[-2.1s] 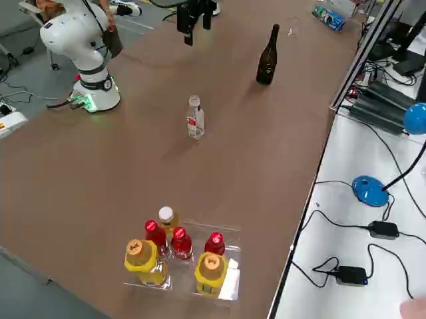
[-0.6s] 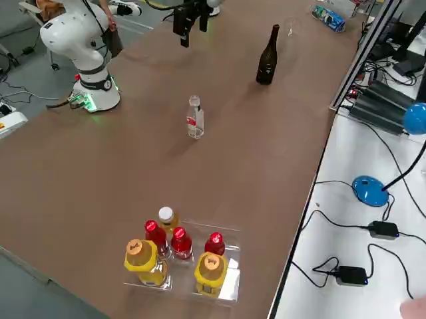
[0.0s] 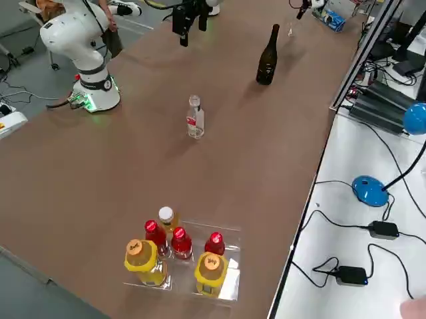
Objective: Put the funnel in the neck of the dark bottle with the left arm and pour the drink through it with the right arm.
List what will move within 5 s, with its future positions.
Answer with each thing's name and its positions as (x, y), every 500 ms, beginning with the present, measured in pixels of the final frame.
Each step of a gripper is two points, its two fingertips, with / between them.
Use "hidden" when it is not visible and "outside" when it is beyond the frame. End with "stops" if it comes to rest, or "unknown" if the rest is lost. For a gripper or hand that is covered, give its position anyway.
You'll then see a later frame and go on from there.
transparent funnel: (292, 27) (292, 26) (291, 26) (293, 23) (298, 17) hidden hidden hidden (286, 1) (283, 3) (280, 5)
robot's left gripper: (298, 18)/(304, 6) (294, 22)/(300, 11) (295, 19)/(297, 15) (296, 17)/(296, 16) (306, 5)/(306, 5) outside outside outside outside outside outside
robot's right gripper: (185, 46)/(202, 31) (184, 45)/(201, 31) (182, 50)/(198, 35) (181, 59)/(193, 43) (174, 74)/(178, 51) (182, 105)/(169, 83) (192, 123)/(174, 109) (195, 131)/(176, 121) (194, 135)/(176, 125) (196, 135)/(178, 126) (202, 129)/(184, 120)

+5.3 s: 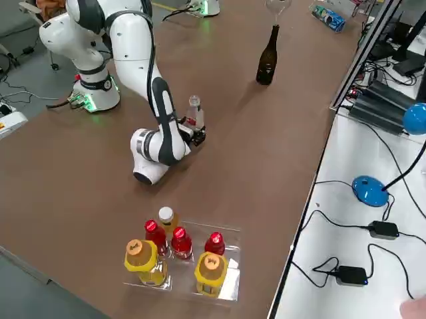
clear plastic bottle with red label: (195, 119) (195, 119) (196, 119) (197, 118) (197, 118) (199, 115) (210, 97) (221, 79) (232, 60) (245, 36) (247, 20)
robot's left gripper: outside outside (281, 1)/(281, 1) outside outside outside outside/(300, 3) (286, 3)/(294, 11) (279, 6)/(289, 19) (279, 7)/(291, 21) (277, 10)/(290, 23)
robot's right gripper: (204, 127)/(186, 119) (206, 126)/(189, 118) (206, 123)/(193, 117) (205, 122)/(195, 117) (204, 121)/(196, 118) (204, 121)/(196, 117) (214, 109)/(206, 104) (220, 98)/(212, 91) (232, 76)/(225, 67) (243, 47)/(238, 37) (247, 28)/(244, 18)

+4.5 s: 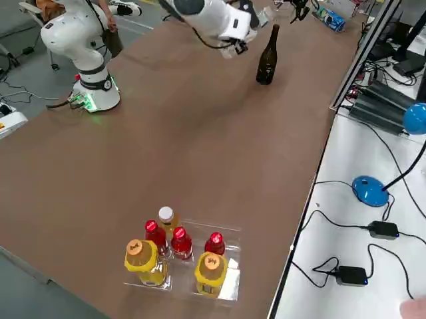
clear plastic bottle with red label: (245, 36) (247, 20) (246, 5) hidden hidden hidden hidden hidden (250, 0) stops
robot's left gripper: (279, 7)/(291, 21) (277, 10)/(290, 23) (274, 11)/(288, 23) (268, 14)/(281, 25) (269, 12)/(283, 22) (266, 14)/(281, 23) (266, 16)/(279, 23) (266, 18)/(278, 24) stops
robot's right gripper: (243, 47)/(238, 37) (247, 28)/(244, 18) (246, 11)/(245, 1) (243, 3)/outside outside outside outside outside outside outside outside

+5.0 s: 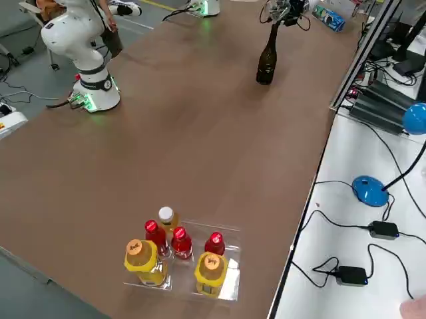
clear plastic bottle with red label: (253, 0) (255, 0) (257, 0) (258, 0) (258, 0) (258, 0) (259, 0) (259, 0) (261, 1) (262, 2) (257, 24)
robot's left gripper: (269, 19)/(276, 23) (269, 19)/(276, 23) (269, 19)/(276, 23) (269, 19)/(276, 23) (269, 19)/(276, 23) (269, 19)/(276, 23) (269, 19)/(277, 23) (269, 19)/(277, 23) (268, 16)/(283, 24) (278, 16)/(293, 22) (297, 4)/(312, 7)
robot's right gripper: outside outside outside outside outside outside outside outside outside (259, 6)/(260, 0) (264, 23)/(261, 16)

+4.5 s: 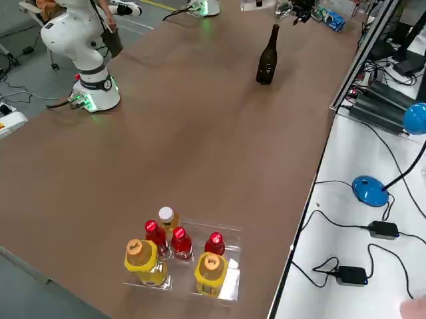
clear plastic bottle with red label: (262, 2) (257, 24) (253, 46) (243, 67) (227, 86) (216, 97) (209, 103) (201, 109) (198, 113) stops
robot's left gripper: (278, 16)/(293, 22) (297, 4)/(312, 7) outside outside outside outside outside outside outside outside outside
robot's right gripper: (259, 6)/(260, 0) (264, 23)/(261, 16) (259, 52)/(253, 44) (247, 77)/(240, 70) (232, 97)/(224, 92) (220, 108)/(212, 105) (209, 112)/(201, 108) (205, 115)/(198, 110) (205, 116)/(198, 112) stops

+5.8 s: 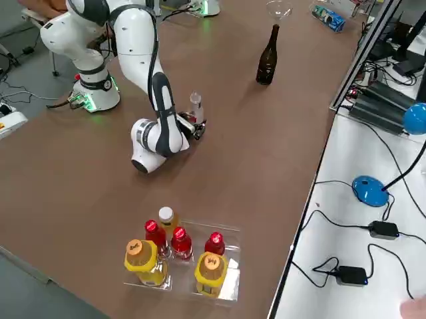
robot's right gripper: (205, 121)/(194, 113) (206, 123)/(192, 113) (203, 129)/(187, 117) (195, 135)/(179, 122) (196, 135)/(181, 120) (199, 126)/(185, 105) (201, 111)/(194, 85) (200, 84)/(203, 58) (191, 49)/(208, 31) (184, 31)/(204, 19) (179, 42)/(200, 29)

